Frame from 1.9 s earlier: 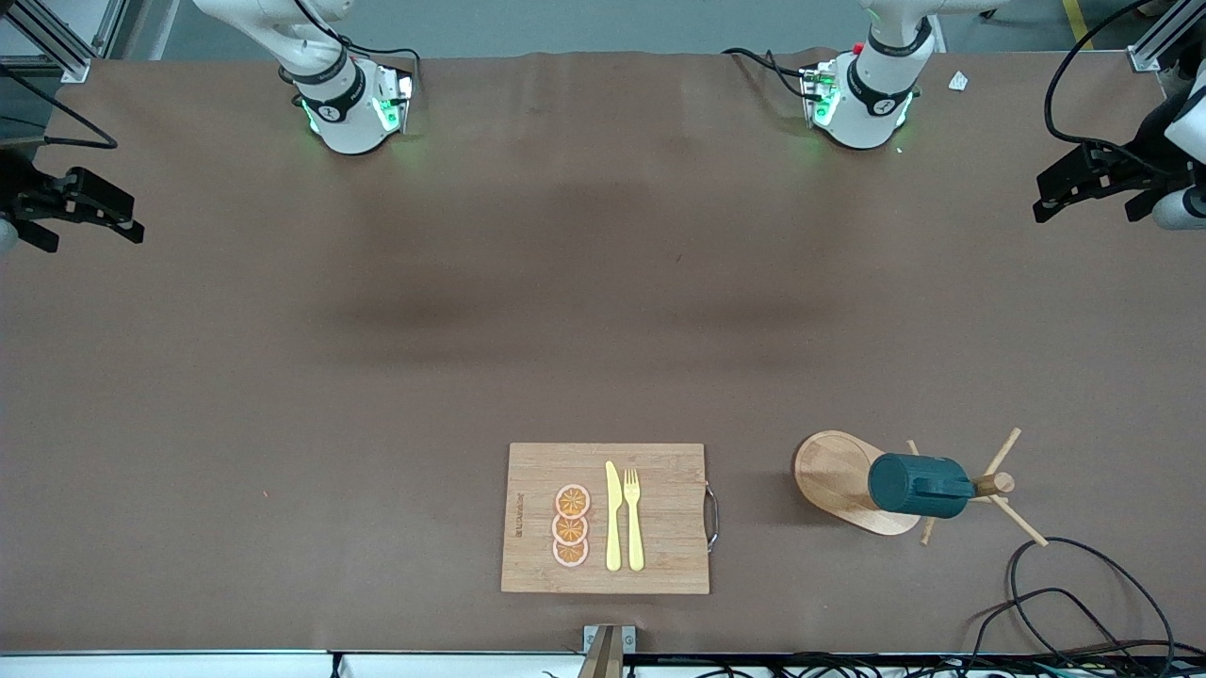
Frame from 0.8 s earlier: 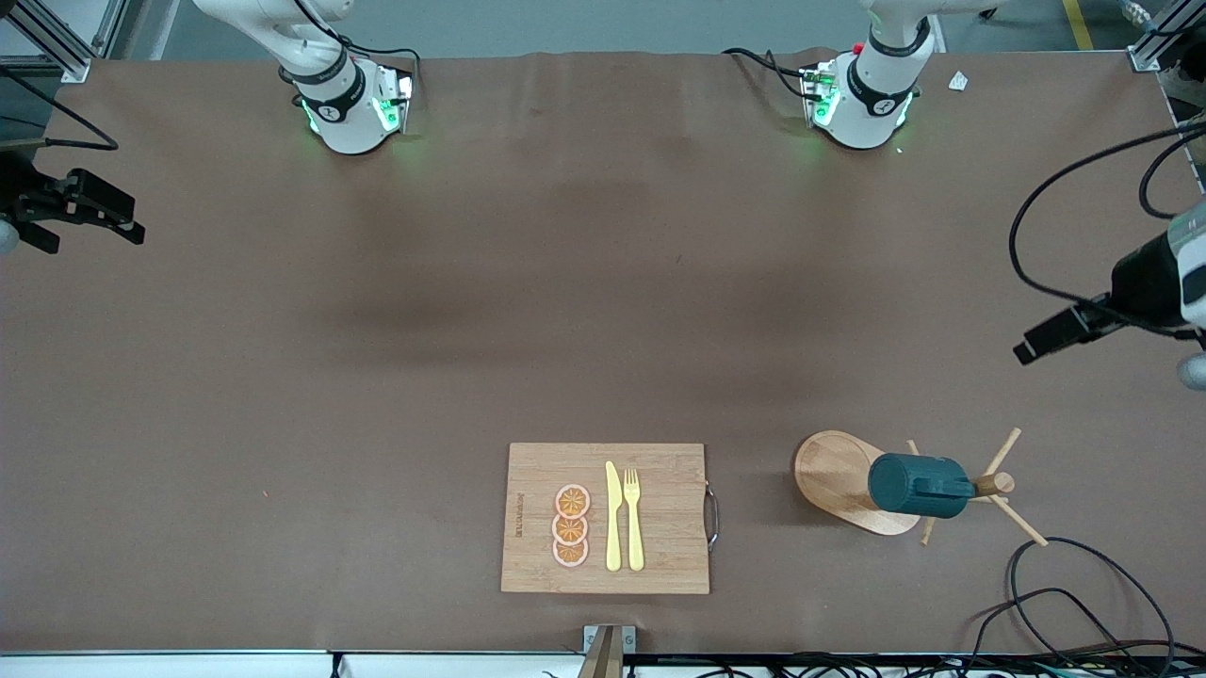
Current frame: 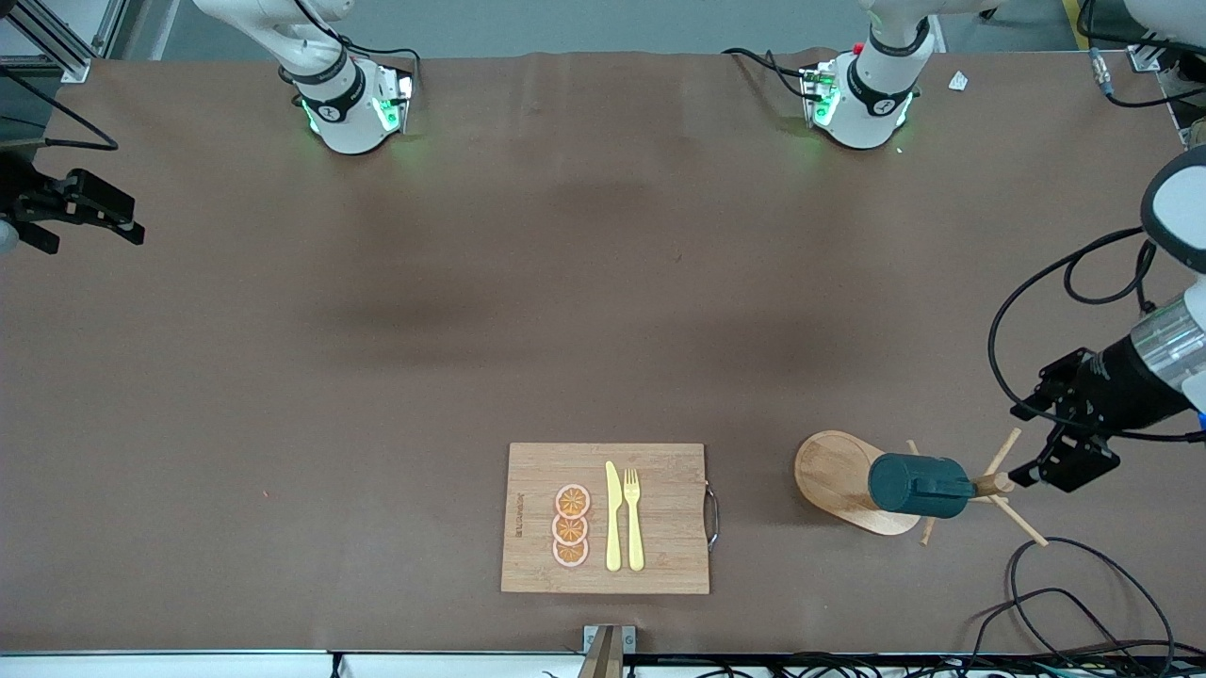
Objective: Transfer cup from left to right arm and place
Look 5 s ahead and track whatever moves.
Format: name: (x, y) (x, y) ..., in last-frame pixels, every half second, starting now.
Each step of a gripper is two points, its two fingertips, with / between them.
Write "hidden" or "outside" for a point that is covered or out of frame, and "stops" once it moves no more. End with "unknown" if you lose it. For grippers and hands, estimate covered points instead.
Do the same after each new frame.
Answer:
dark teal cup: (920, 486) (920, 488) (920, 491) (916, 494) (911, 496) (907, 498) (871, 488) (820, 473) (770, 458) (707, 424) (657, 379)
robot's left gripper: (1018, 481)/(1018, 420) (995, 525)/(977, 459) (963, 526)/(947, 461) (924, 527)/(912, 465) (921, 525)/(911, 471) (919, 531)/(908, 476) (883, 522)/(879, 467) (813, 497)/(827, 449) (744, 472)/(778, 433) (670, 427)/(716, 397) (626, 389)/(674, 363)

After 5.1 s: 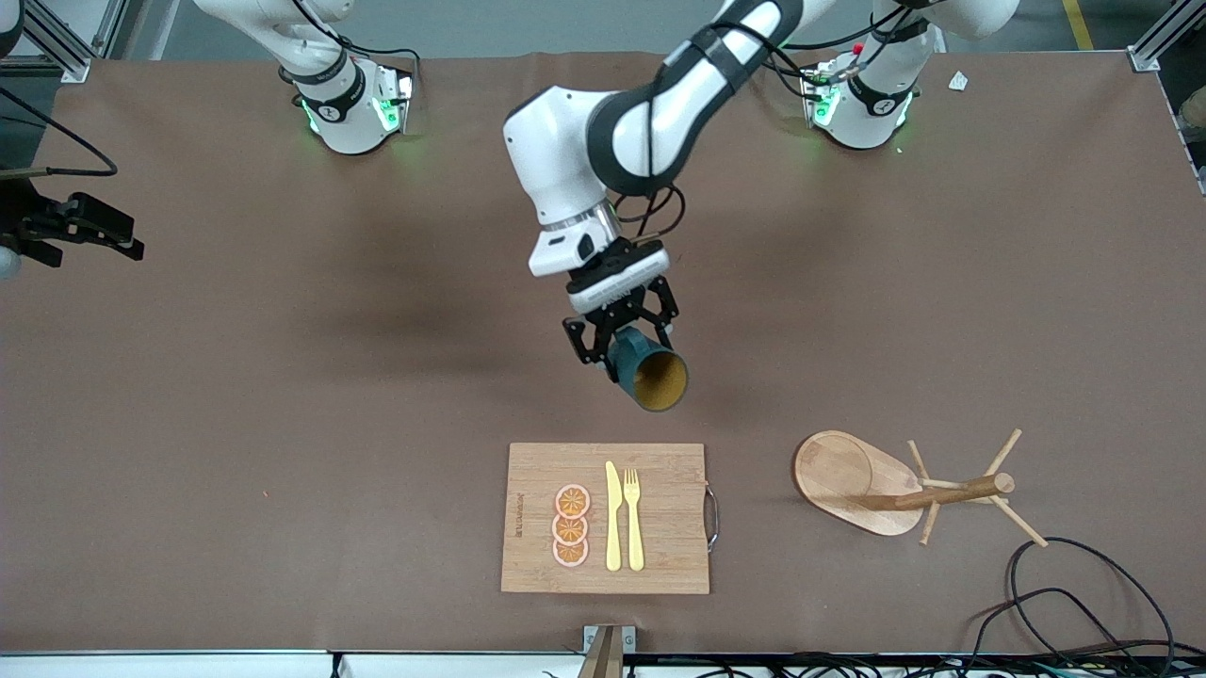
dark teal cup: (648, 369) (625, 347) (605, 328) (597, 315) stops
robot's left gripper: (616, 378)/(664, 352) (592, 355)/(639, 330) (574, 337)/(617, 315) (577, 327)/(618, 306) (579, 332)/(619, 312) (584, 334)/(622, 316) (565, 322)/(609, 306) (519, 269)/(566, 253) (520, 217)/(574, 192) (618, 203)/(687, 173) (804, 258)/(887, 230)
robot's right gripper: (62, 259)/(138, 253) (63, 260)/(139, 253) (64, 260)/(139, 253) (64, 260)/(140, 253) (63, 261)/(139, 254) (64, 263)/(140, 256) (64, 263)/(140, 256) (101, 295)/(172, 287) (228, 336)/(291, 331) (356, 350)/(413, 353) (472, 336)/(526, 339)

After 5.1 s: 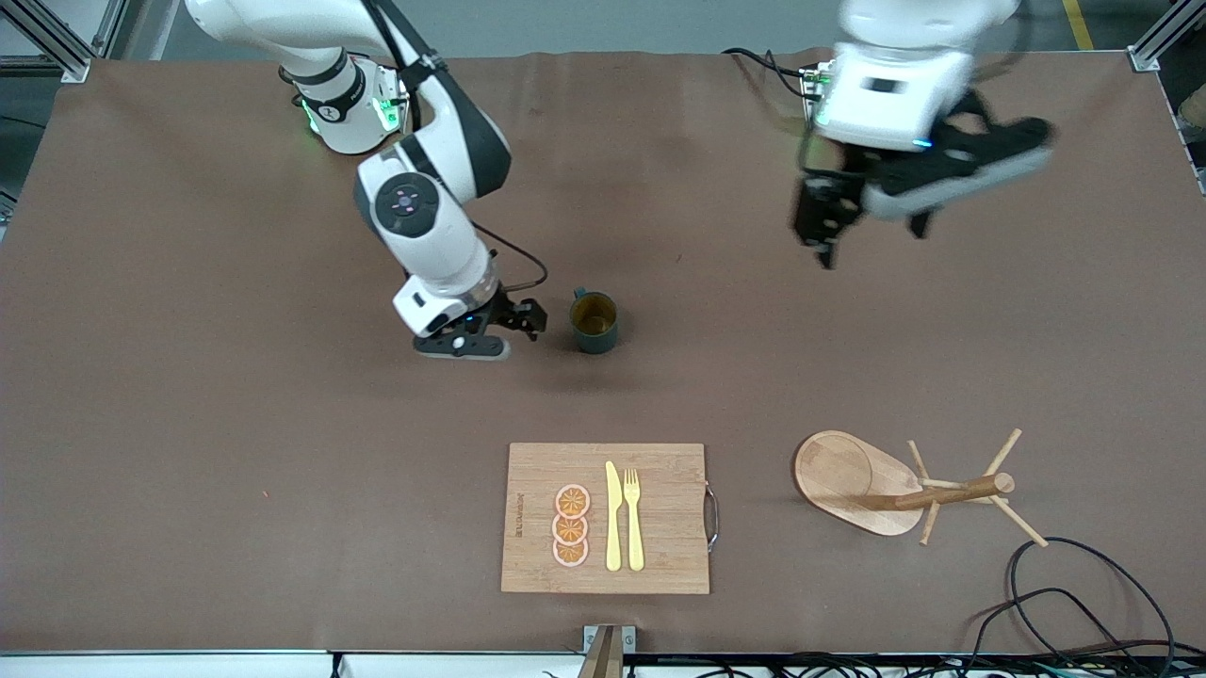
dark teal cup: (596, 322) (596, 322) (596, 322) (598, 323) (606, 326) (622, 331) (544, 319) (417, 328) (315, 349) (261, 363) (263, 373)
robot's left gripper: (828, 263)/(912, 236) (989, 280)/(1073, 259) (1042, 256)/(1121, 244) (1029, 231)/(1105, 219) stops
robot's right gripper: (479, 333)/(533, 335) (521, 306)/(573, 305) (530, 316)/(580, 316) (546, 329)/(586, 330) (579, 339)/(592, 339) (597, 332)/(600, 332) (521, 324)/(523, 324) (393, 340)/(395, 339) (304, 367)/(305, 365) (245, 383)/(246, 381) (246, 396)/(247, 394)

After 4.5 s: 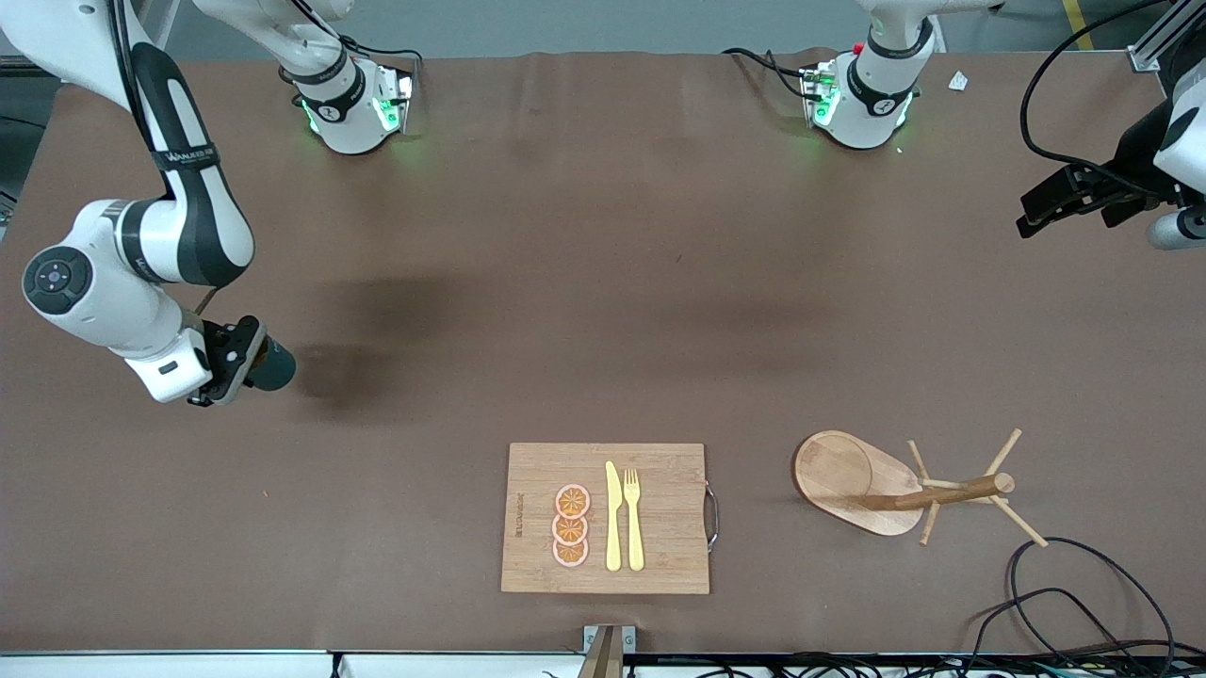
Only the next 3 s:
robot's right gripper: (245, 384)/(246, 382) (246, 396)/(247, 394) (243, 402)/(245, 391) (237, 413)/(245, 382) (206, 411)/(231, 360) (119, 343)/(180, 307) (111, 273)/(177, 258)

